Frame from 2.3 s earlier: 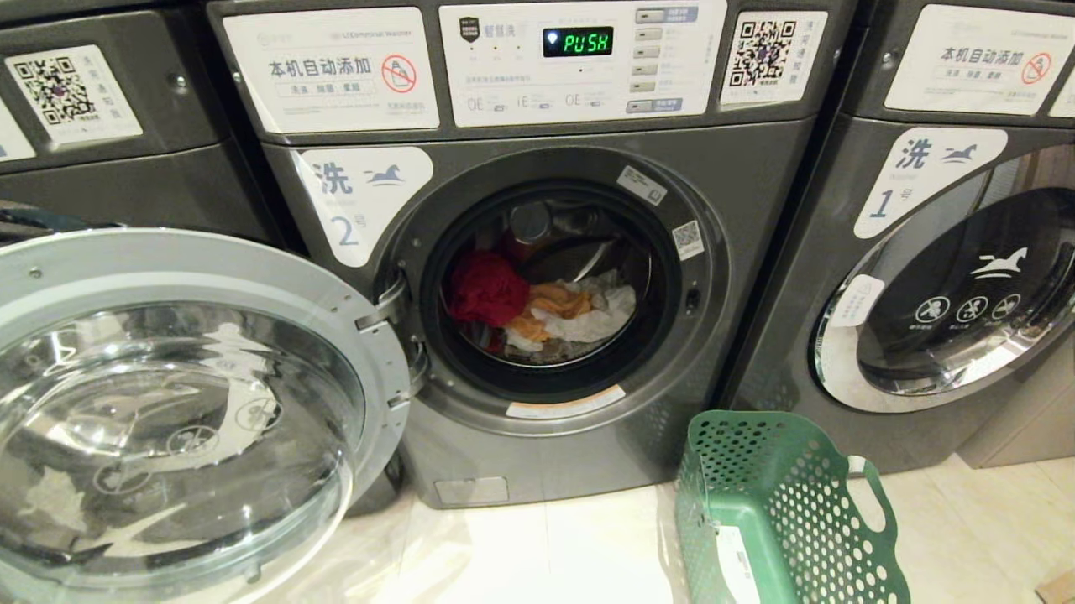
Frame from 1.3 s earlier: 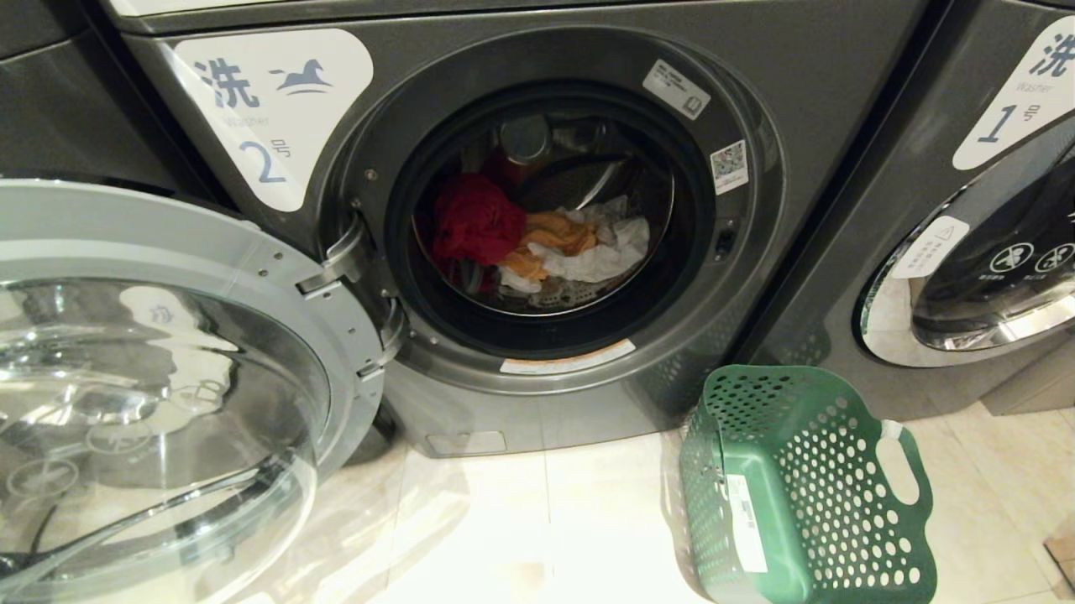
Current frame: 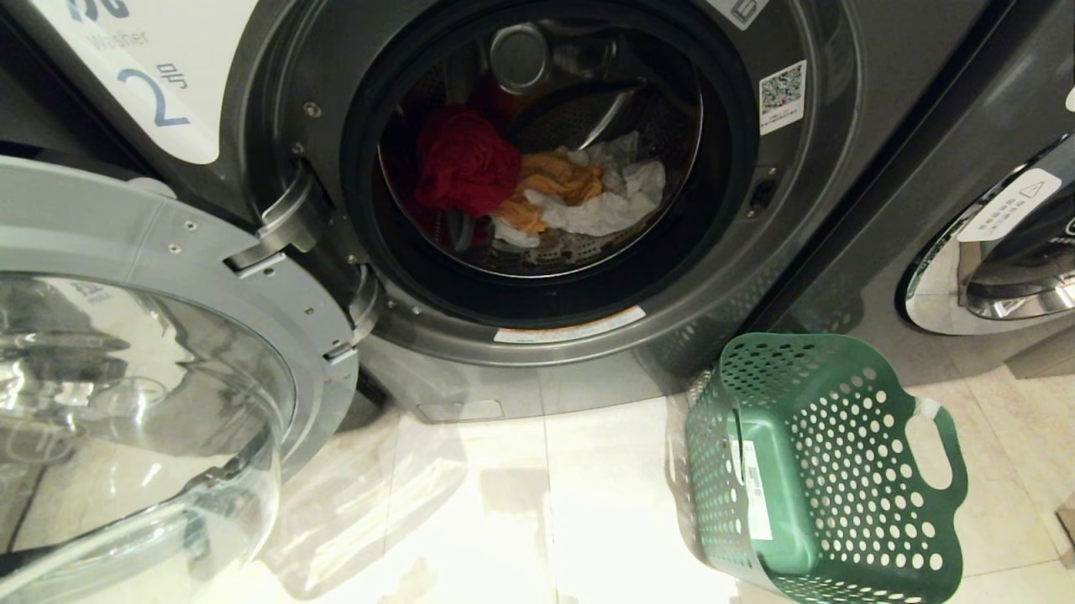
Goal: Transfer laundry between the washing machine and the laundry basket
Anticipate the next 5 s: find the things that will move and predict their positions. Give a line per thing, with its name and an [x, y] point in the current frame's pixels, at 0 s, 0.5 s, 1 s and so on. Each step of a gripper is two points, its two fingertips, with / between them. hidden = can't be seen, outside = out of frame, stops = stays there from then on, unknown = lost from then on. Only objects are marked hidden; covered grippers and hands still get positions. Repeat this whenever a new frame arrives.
yellow-orange garment: [546, 186] [551, 188] [636, 194] [700, 201] [704, 219] stops
red garment: [465, 161] [468, 163] [563, 165] [632, 171] [639, 198] [642, 206] stops
white garment: [605, 198] [609, 200] [705, 214] [774, 228] [781, 251] stops
robot's right gripper: outside outside outside outside outside outside outside outside [938, 553]/[940, 550] [783, 470]/[785, 468] [725, 313]/[727, 313]

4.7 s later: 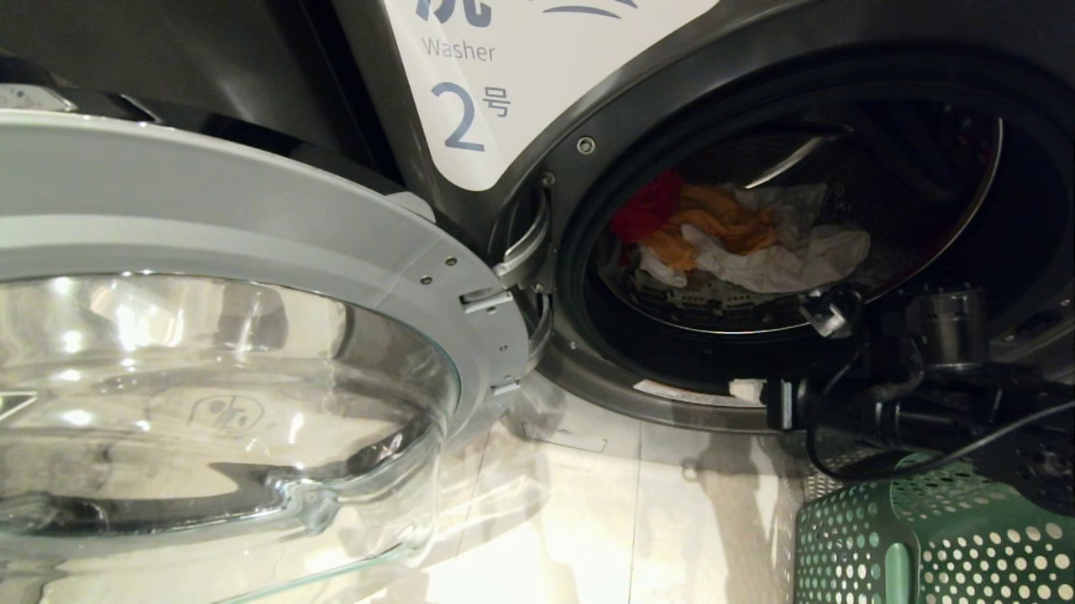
robot's right gripper: [736, 383]/[738, 383] [711, 289]/[732, 292] [683, 238]/[728, 248] [671, 248]/[723, 254] [668, 250]/[724, 256] [664, 218]/[725, 223] [696, 238]/[764, 238] [799, 380]/[876, 361] [928, 588]/[1019, 545] outside outside

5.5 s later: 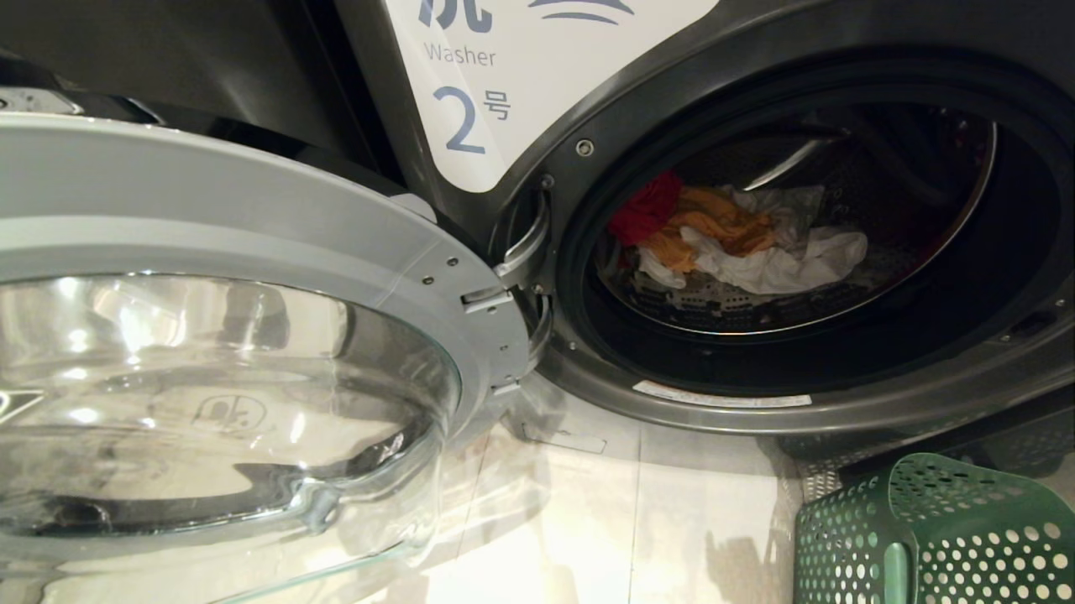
yellow-orange garment: [705, 225] [705, 225] [711, 226] [763, 237] [898, 285] [913, 303] [941, 334] stops
red garment: [642, 206] [642, 206] [647, 208] [687, 216] hidden hidden hidden hidden hidden hidden hidden
white garment: [783, 258] [783, 258] [788, 260] [840, 277] [977, 335] [986, 352] [988, 371] stops

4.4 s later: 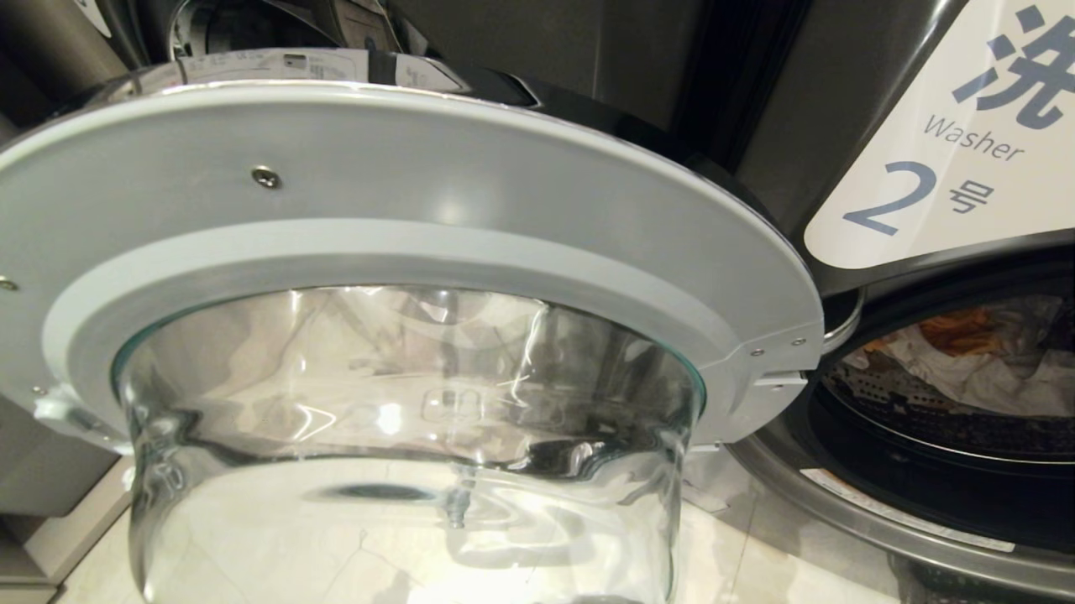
robot's right gripper: outside outside outside [1003, 590]/[1007, 589] [896, 445]/[899, 446] [900, 400]/[947, 415] [873, 380]/[942, 405] [873, 374]/[945, 409] [877, 335]/[943, 372] [872, 290]/[932, 325] [853, 274]/[907, 306]

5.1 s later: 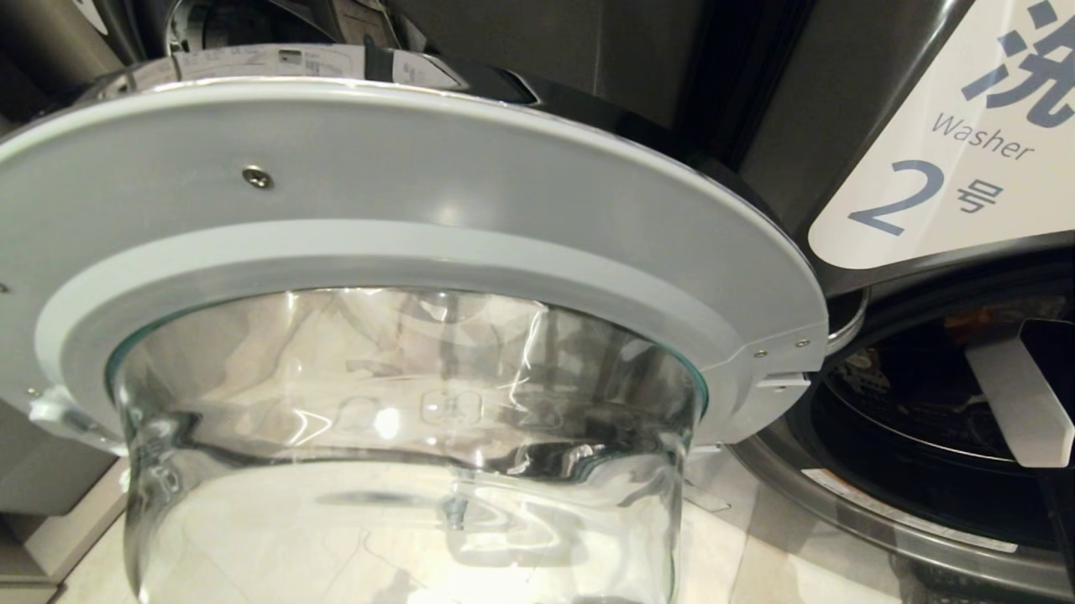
yellow-orange garment: [941, 334] [941, 334] [941, 334] [941, 334] [940, 334] [938, 334] hidden [918, 373] [948, 402] [970, 426] [986, 444]
red garment: hidden hidden hidden hidden hidden hidden hidden [870, 359] [889, 367] [897, 378] [901, 385]
white garment: hidden hidden hidden hidden hidden hidden hidden hidden [988, 402] [1016, 413] [1034, 425]
robot's right gripper: [849, 275]/[903, 306] [835, 297]/[887, 327] [846, 305]/[874, 322] [862, 306]/[864, 307] [869, 290]/[871, 291] [885, 302]/[887, 303] [916, 320]/[919, 321] [962, 363]/[966, 365] [1017, 393]/[1021, 395] [1052, 423]/[1056, 425] outside

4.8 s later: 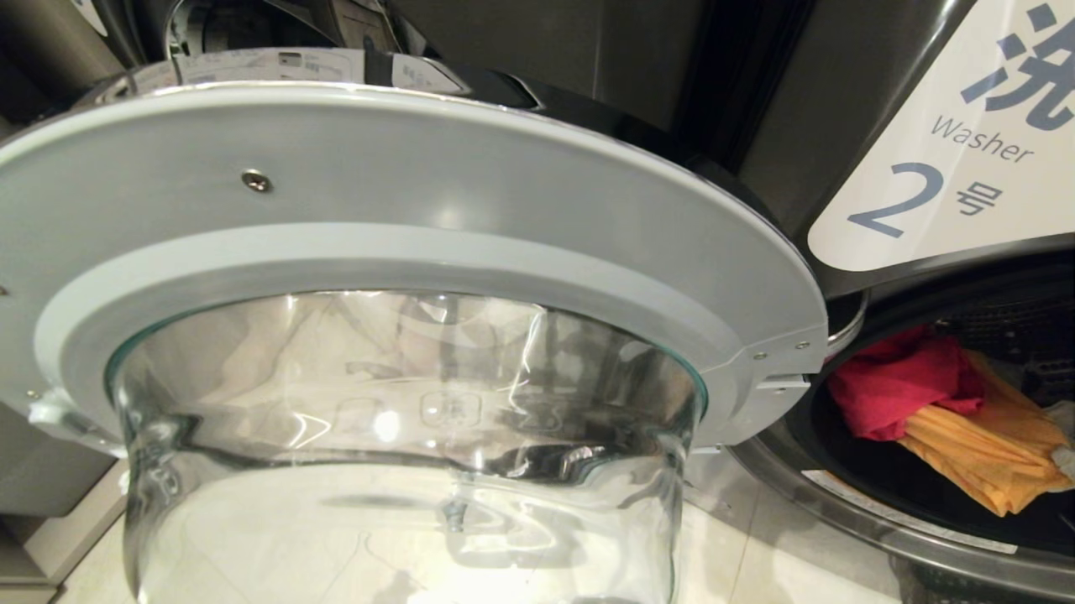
yellow-orange garment: [983, 440] [991, 450] [999, 460] [986, 486] [970, 508] [957, 501] [936, 457] [923, 456] stops
red garment: [902, 384] [899, 385] [896, 386] [892, 385] [887, 384] [883, 384] [875, 386] stops
white garment: [1033, 419] [1035, 434] [1038, 446] [1035, 452] [1033, 455] [1028, 454] [1016, 454] [1010, 459] [1007, 466] [1003, 462] [999, 454]
robot's right gripper: [1072, 451]/outside outside outside outside outside outside [972, 334]/[976, 336] [926, 348]/[930, 349] [924, 364]/[947, 371] [917, 351]/[982, 370] [941, 408]/[1038, 428]

